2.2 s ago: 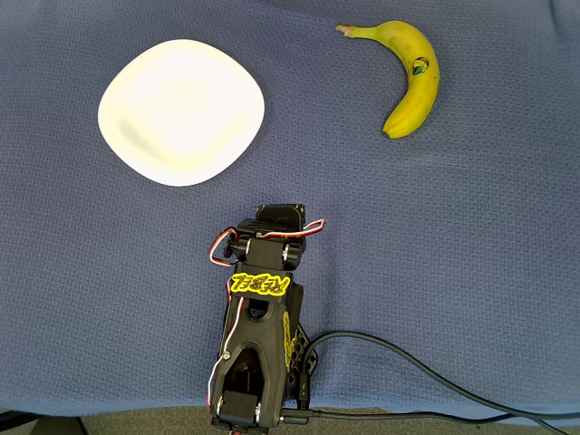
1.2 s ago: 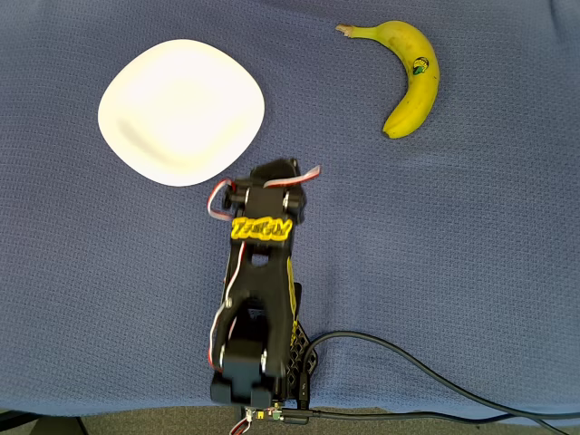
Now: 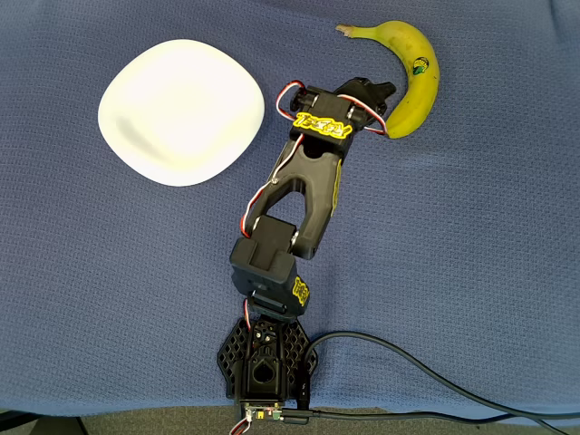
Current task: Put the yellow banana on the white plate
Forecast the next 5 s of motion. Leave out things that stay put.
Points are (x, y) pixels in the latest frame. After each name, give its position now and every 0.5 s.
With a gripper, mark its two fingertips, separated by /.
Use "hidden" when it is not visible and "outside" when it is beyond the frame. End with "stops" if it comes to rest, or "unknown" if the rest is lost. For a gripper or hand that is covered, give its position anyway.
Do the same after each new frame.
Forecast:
yellow banana: (415, 71) (415, 71) (415, 71) (415, 71) (416, 70) (417, 70) (417, 70) (418, 70) (404, 75) (380, 79) (359, 70)
black robot gripper: (344, 104)/(392, 87) (362, 107)/(419, 111) (378, 106)/(436, 118) (388, 102)/(446, 116) (396, 101)/(456, 115) (398, 103)/(453, 116) (396, 105)/(441, 118) (395, 107)/(428, 120) (382, 110)/(413, 123) (365, 111)/(396, 121) (350, 101)/(382, 108)

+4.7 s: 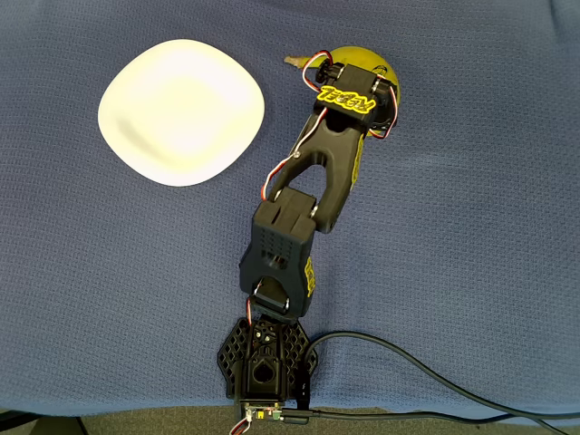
yellow banana: (370, 81) (352, 63) (286, 55) (262, 66) (237, 78) (223, 85) (211, 91) (206, 93) (206, 93) (206, 96) (205, 98)
black robot gripper: (358, 111)/(390, 119) (344, 94)/(376, 101) (289, 86)/(322, 84) (271, 95)/(303, 86) (254, 103)/(284, 88) (244, 110)/(272, 92) (235, 115)/(263, 97) (231, 119)/(258, 100) (230, 124)/(262, 106) stops

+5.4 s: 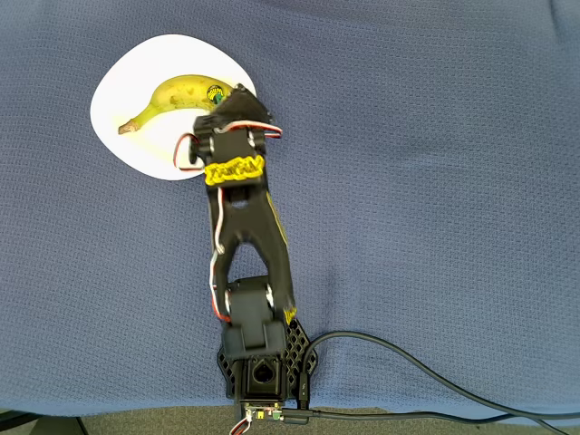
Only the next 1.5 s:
black robot gripper: (237, 126)/(259, 111) (268, 156)/(271, 148) (274, 197)/(275, 189) (275, 211)/(275, 204)

